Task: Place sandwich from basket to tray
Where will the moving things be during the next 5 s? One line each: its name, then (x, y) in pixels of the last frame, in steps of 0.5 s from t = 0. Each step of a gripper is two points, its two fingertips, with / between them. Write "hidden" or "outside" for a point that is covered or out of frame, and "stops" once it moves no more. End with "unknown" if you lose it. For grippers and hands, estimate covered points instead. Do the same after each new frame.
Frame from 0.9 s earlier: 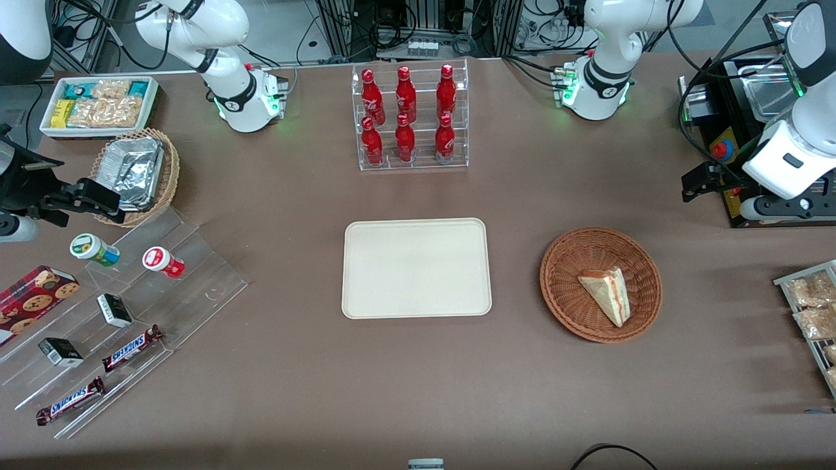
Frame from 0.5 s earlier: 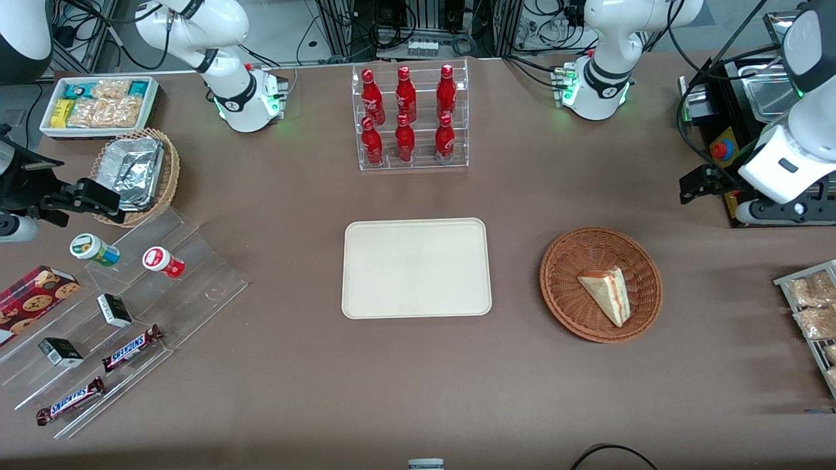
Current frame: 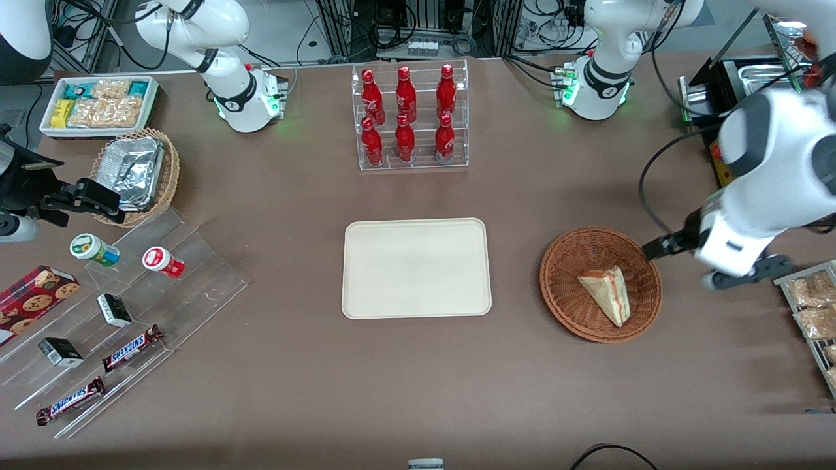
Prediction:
triangular sandwich: (607, 292) (607, 292) (607, 292) (610, 292) (608, 281) (561, 266) (487, 255) (434, 259) (425, 261) stops
gripper: (648, 256)/(689, 244) (600, 292)/(631, 272) (604, 293)/(632, 273) (603, 290)/(620, 277) (607, 277)/(615, 271) (569, 247)/(575, 244) (476, 231)/(482, 230) (431, 242)/(438, 242) (420, 250)/(426, 250) (406, 254)/(432, 252) (450, 244)/(492, 232)

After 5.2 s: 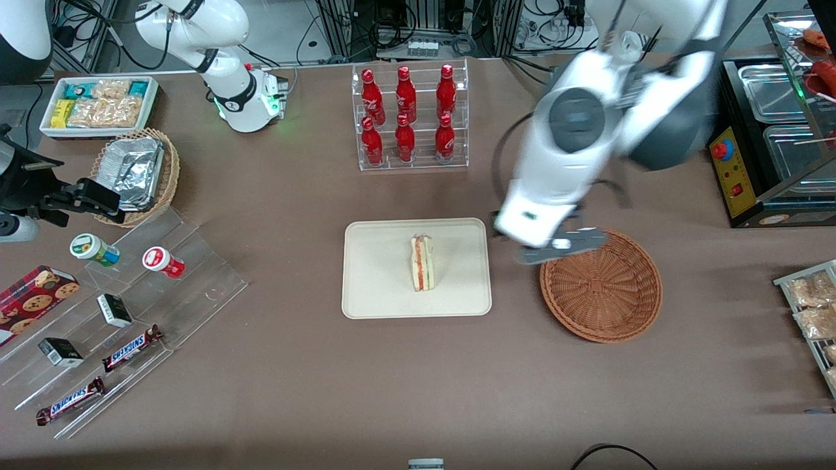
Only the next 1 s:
gripper: (502, 237)/(548, 225) (629, 223)/(679, 217) (693, 206)/(743, 202)

